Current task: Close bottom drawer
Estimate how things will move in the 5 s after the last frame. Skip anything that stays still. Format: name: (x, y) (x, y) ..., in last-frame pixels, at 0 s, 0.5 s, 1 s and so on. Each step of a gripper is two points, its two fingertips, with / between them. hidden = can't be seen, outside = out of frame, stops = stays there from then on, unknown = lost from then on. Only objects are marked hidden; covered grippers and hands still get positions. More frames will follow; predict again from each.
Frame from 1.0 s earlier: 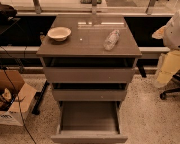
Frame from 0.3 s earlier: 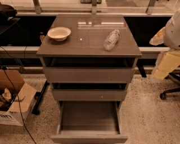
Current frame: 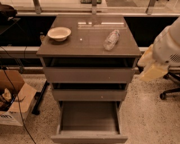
robot gripper with yellow fingers: (138, 64)/(140, 79) (128, 81)/(130, 88) (123, 94)/(124, 97) (120, 102)/(121, 105) (118, 108)/(119, 111) (117, 113)/(118, 116) (116, 121)/(117, 123) (116, 127)/(117, 130) (115, 132)/(116, 134) (112, 135)/(113, 137) (109, 137)/(110, 140)

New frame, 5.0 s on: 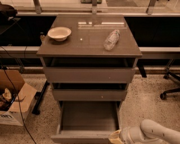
gray bottom drawer: (89, 122) (89, 122) (89, 122) (89, 122) (89, 120) (89, 117) (89, 114) (89, 114) (89, 114) (90, 113) (90, 110)
robot gripper with yellow fingers: (109, 137)/(110, 140) (110, 139)/(111, 141) (110, 140)/(111, 142) (109, 140)/(110, 142) (109, 139)/(110, 141) (108, 137)/(109, 139) (107, 136)/(108, 138) (106, 134)/(107, 137) (105, 133)/(106, 135) (102, 128)/(103, 130) (101, 123)/(101, 125)

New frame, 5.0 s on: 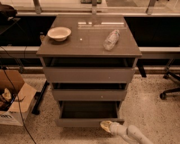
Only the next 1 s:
gray bottom drawer: (90, 110) (90, 108) (90, 106)
robot gripper with yellow fingers: (101, 123)/(101, 125) (100, 119)/(100, 121) (99, 114)/(99, 116)

